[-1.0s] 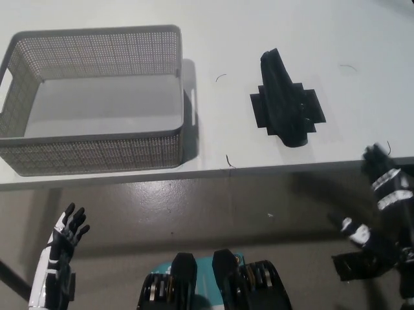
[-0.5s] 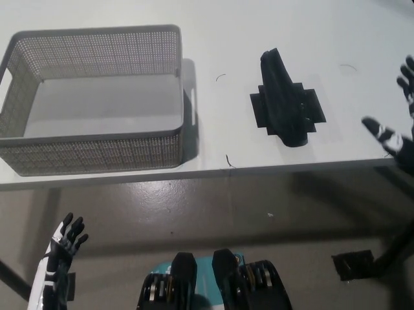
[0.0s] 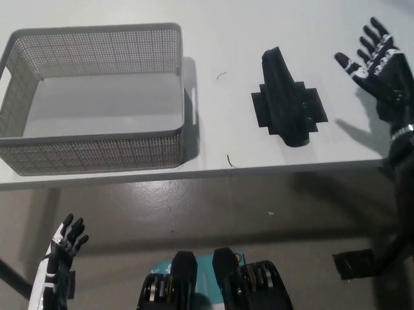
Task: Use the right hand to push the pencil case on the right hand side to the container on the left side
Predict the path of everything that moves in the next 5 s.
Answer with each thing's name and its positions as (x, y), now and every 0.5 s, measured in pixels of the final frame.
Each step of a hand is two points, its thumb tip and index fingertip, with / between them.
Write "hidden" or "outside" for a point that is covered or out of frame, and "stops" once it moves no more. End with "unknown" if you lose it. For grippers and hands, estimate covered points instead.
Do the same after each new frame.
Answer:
black pencil case: (283, 98) (283, 98) (283, 97) (259, 106) (232, 118) (215, 126) (212, 127) (215, 126) stops
left robot hand: (54, 250)/(71, 215) (54, 258)/(71, 222) (54, 262)/(72, 222) (51, 261)/(69, 219) (47, 260)/(66, 215) (46, 258)/(66, 212) (46, 255)/(66, 209) (44, 254)/(65, 207) (46, 254)/(67, 208) (47, 254)/(67, 208) (47, 250)/(68, 204)
right robot hand: (336, 56)/(373, 19) (313, 48)/(340, 37) (277, 42)/(300, 35) (257, 51)/(281, 44) (225, 63)/(248, 56) (194, 64)/(215, 58) (171, 55)/(191, 52) (179, 33)/(198, 29) (240, 6)/(264, 0) (322, 50)/(349, 23) (385, 139)/(413, 83)

